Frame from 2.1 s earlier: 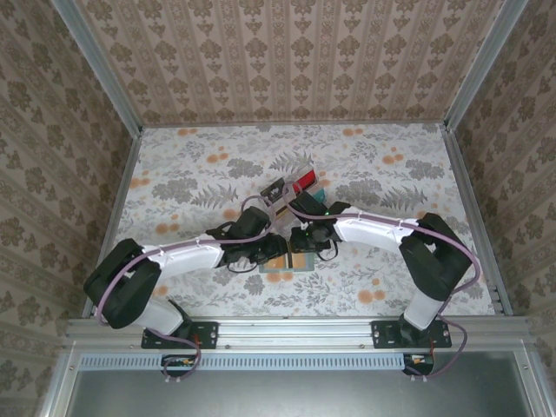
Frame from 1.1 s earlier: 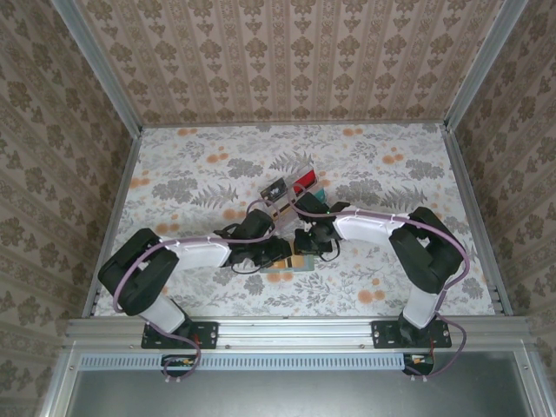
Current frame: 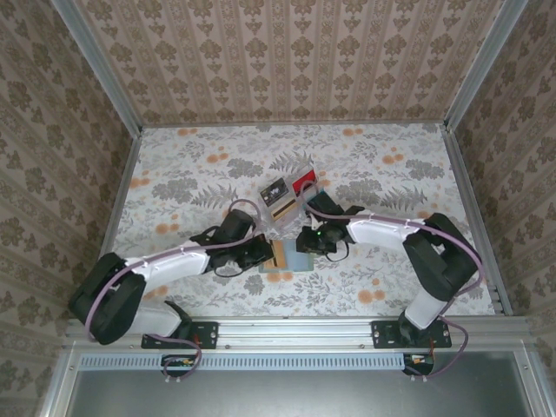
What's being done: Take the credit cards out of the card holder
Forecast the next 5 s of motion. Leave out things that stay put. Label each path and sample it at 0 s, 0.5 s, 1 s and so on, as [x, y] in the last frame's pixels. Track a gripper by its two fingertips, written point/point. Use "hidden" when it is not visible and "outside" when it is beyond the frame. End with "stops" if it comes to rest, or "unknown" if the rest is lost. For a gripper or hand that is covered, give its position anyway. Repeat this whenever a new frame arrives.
orange card with black stripe: [277, 255] [275, 226] [280, 207] [283, 208] stops
robot's left gripper: [272, 255]/[273, 255] [268, 226]/[268, 226] [275, 204]/[275, 204] [282, 198]/[282, 198] [282, 203]/[282, 203] [281, 206]/[281, 206] [278, 204]/[282, 208] [256, 191]/[273, 201] [212, 222]/[242, 222] [234, 240]/[251, 235] [255, 244]/[261, 241]
robot's right gripper: [299, 249]/[307, 250] [296, 211]/[313, 214] [315, 201]/[341, 204] [327, 220]/[354, 225] [329, 219]/[357, 225] [331, 219]/[359, 226] [331, 218]/[359, 226] [318, 223]/[344, 227] [279, 243]/[294, 244] [276, 246]/[285, 248] [277, 247]/[284, 249]

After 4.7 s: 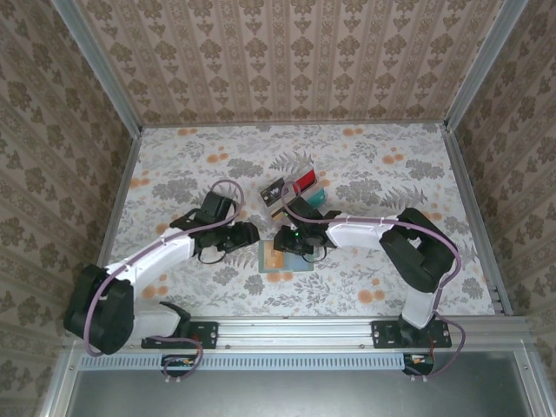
orange VIP card: [274, 255] [273, 255] [273, 254] [274, 253] [274, 253] [275, 253] [277, 254] [278, 253] [279, 250] [289, 224] [297, 199]
robot's left gripper: [245, 242]/[256, 238] [259, 246]/[263, 244] [261, 250]/[263, 249] [261, 251]/[262, 250] [260, 251]/[263, 250] [258, 252]/[263, 250] [262, 250]/[266, 249] [266, 253]/[268, 252] [265, 252]/[267, 251] [259, 232]/[275, 227] [267, 204]/[284, 196]
robot's right gripper: [277, 247]/[285, 249] [277, 247]/[284, 248] [277, 247]/[283, 248] [277, 246]/[282, 247] [280, 245]/[281, 245] [285, 244]/[286, 244] [285, 247]/[288, 248] [281, 247]/[287, 249] [286, 241]/[287, 241] [309, 219]/[309, 219] [306, 194]/[306, 194]

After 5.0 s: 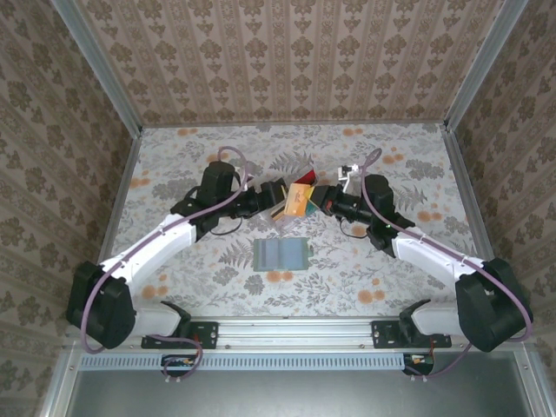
orange VIP card: [297, 200] [300, 189] [298, 185] [289, 189] [286, 196] [285, 203] hidden hidden hidden [278, 208] [278, 208]
robot's left gripper: [268, 204]/[284, 195] [291, 183]/[294, 180] [295, 182]/[295, 182] [281, 187]/[281, 187] [285, 193]/[285, 193] [286, 202]/[286, 202] [285, 203]/[285, 204] [284, 207]/[284, 208] [283, 207]/[283, 208] [278, 205]/[278, 205] [274, 199]/[279, 203]
robot's right gripper: [306, 193]/[306, 194] [309, 180]/[310, 180] [310, 179]/[312, 184] [319, 193]/[339, 204] [326, 203]/[350, 214] [328, 204]/[352, 217] [327, 205]/[352, 218] [325, 205]/[348, 218] stops

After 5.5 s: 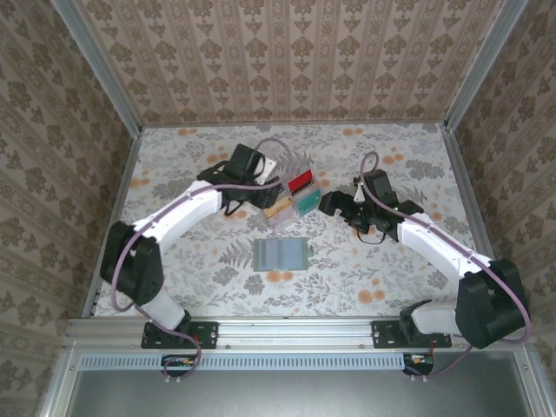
robot's left gripper: [260, 190]/[272, 196] [212, 211]/[240, 207] [195, 227]/[222, 217] [209, 229]/[231, 219] [237, 239]/[250, 232] [257, 258]/[264, 254] [257, 261]/[265, 257] [260, 261]/[266, 258] [263, 258]/[268, 255] [270, 253]/[274, 251] [287, 246]/[296, 244]
robot's right gripper: [321, 207]/[344, 219] [286, 222]/[310, 224] [269, 258]/[288, 253] [276, 259]/[289, 256] [279, 258]/[290, 255] [281, 256]/[290, 255] [280, 256]/[289, 255] [280, 256]/[289, 255] [280, 256]/[290, 255] [288, 237]/[303, 240] [304, 226]/[323, 232]

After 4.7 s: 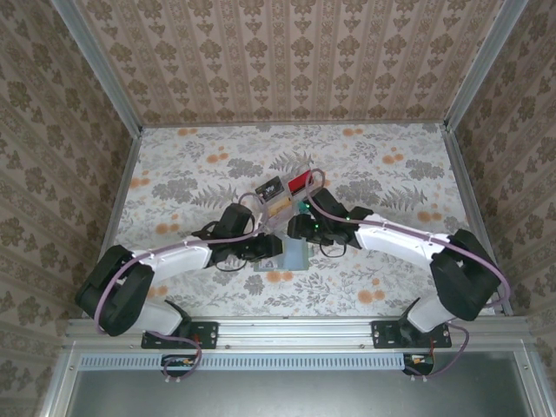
white patterned card: hidden [289, 254] [290, 254] [290, 255] [289, 255] [289, 255] [279, 253] [270, 243] [276, 216] [284, 201] [286, 208]
robot's left gripper: [276, 252]/[283, 250] [282, 247]/[291, 245] [271, 249]/[276, 247] [273, 254]/[278, 252] [275, 255]/[279, 253] [279, 254]/[281, 253] [275, 251]/[276, 251] [263, 241]/[263, 241] [270, 209]/[270, 209] [284, 206]/[284, 206] [288, 206]/[288, 206]
robot's right gripper: [292, 230]/[309, 234] [305, 226]/[322, 231] [292, 243]/[300, 244] [294, 250]/[300, 251] [291, 253]/[297, 253] [291, 253]/[297, 254] [292, 253]/[298, 253] [284, 235]/[299, 237] [287, 205]/[303, 212] [311, 200]/[332, 212] [342, 205]/[362, 222]

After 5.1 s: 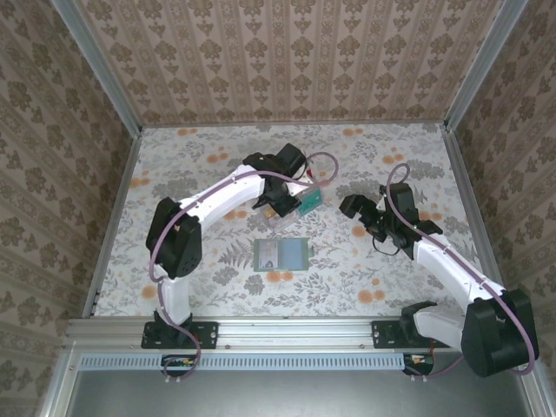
robot's left gripper: [286, 208]/[286, 208] [283, 211]/[283, 211] [280, 213]/[280, 213] [276, 207]/[282, 213] [246, 186]/[268, 195] [216, 223]/[245, 221] [228, 247]/[249, 238] [248, 252]/[255, 248] [256, 252]/[257, 252] [258, 252]/[259, 252] [261, 252]/[262, 251]
robot's right gripper: [343, 206]/[364, 223] [344, 210]/[365, 226] [344, 210]/[365, 227] [344, 210]/[364, 227] [325, 220]/[348, 233] [274, 237]/[292, 240] [268, 247]/[280, 250] [270, 249]/[280, 251] stops

